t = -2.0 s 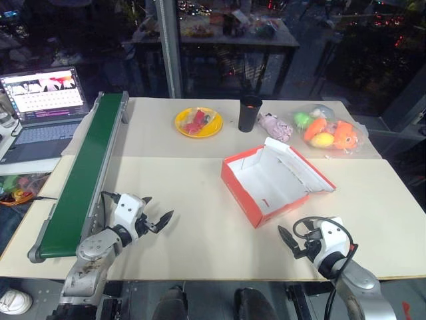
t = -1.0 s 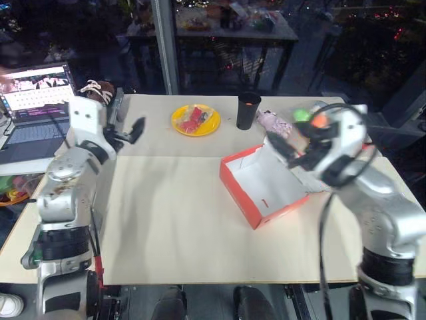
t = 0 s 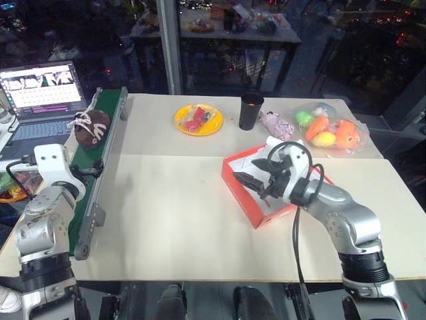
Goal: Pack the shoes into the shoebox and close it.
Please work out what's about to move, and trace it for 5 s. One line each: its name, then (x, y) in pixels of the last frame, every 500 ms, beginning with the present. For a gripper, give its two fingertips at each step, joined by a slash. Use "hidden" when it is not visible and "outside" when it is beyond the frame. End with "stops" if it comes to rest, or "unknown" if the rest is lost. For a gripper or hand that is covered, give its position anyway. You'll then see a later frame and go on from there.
brown shoe with white laces: (92, 129) (86, 150) (126, 123) (224, 93) (263, 101) (285, 123) (289, 180) (278, 181) (274, 181) stops
brown shoe with white laces: hidden hidden hidden hidden hidden hidden hidden hidden (101, 82) (102, 100) (95, 118)
left gripper: (69, 159)/(101, 159) (68, 163)/(97, 168) (111, 133)/(136, 140) (214, 107)/(230, 115) (240, 115)/(255, 125) (217, 121)/(237, 131) (194, 133)/(216, 139) (189, 136)/(212, 143) (162, 141)/(186, 146) (100, 151)/(129, 150) (81, 150)/(109, 150)
right gripper: (233, 174)/(251, 161) (244, 173)/(263, 160) (248, 154)/(268, 145) (256, 104)/(268, 108) (273, 88)/(282, 96) (291, 114)/(296, 115) (293, 177)/(292, 165) (270, 166)/(273, 155) (243, 152)/(259, 141) (207, 166)/(221, 149) (205, 175)/(220, 157)

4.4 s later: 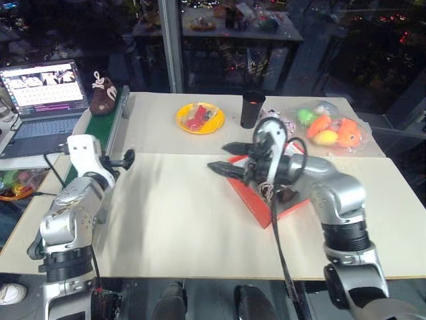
brown shoe with white laces: (103, 97) (96, 115) (89, 133) (85, 150) (100, 148) (202, 99) (241, 97) (261, 83) (280, 131) (280, 175) (274, 189)
left gripper: (104, 151)/(132, 150) (85, 150)/(113, 150) (66, 150)/(94, 151) (65, 157)/(90, 161) (85, 151)/(102, 155) (185, 109)/(197, 113) (214, 111)/(227, 113) (195, 107)/(212, 107) (176, 113)/(195, 113) (168, 125)/(186, 125) (173, 134)/(191, 136)
right gripper: (207, 165)/(222, 147) (205, 174)/(220, 155) (204, 182)/(218, 163) (207, 186)/(222, 165) (211, 186)/(225, 165) (224, 107)/(236, 109) (232, 105)/(243, 104) (258, 91)/(268, 92) (281, 133)/(288, 130) (285, 175)/(291, 168) (279, 183)/(286, 175)

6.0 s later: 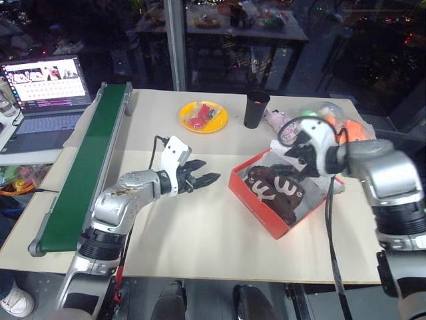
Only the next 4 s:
brown shoe with white laces: (278, 187) (278, 186) (276, 185) (264, 181) (260, 182) (257, 182) hidden hidden hidden
brown shoe with white laces: (270, 195) (270, 195) (268, 195) (252, 191) (242, 190) (238, 189) hidden hidden hidden
red shoebox with hinged lid: (283, 189) (284, 188) (282, 187) (274, 183) (272, 184) (280, 174) (261, 182) (255, 185) (257, 185)
left gripper: (206, 163)/(221, 175) (226, 171)/(236, 187) (224, 169)/(234, 185) (218, 165)/(229, 180) (219, 164)/(231, 180) (221, 162)/(231, 179) (199, 148)/(210, 165) (199, 157)/(210, 172) (194, 165)/(206, 181)
right gripper: (271, 167)/(284, 154) (351, 211)/(363, 208) (322, 225)/(326, 205) (293, 213)/(300, 198) (289, 223)/(296, 206) (313, 198)/(326, 187) (280, 167)/(290, 166) (244, 184)/(253, 182) (270, 182)/(289, 172)

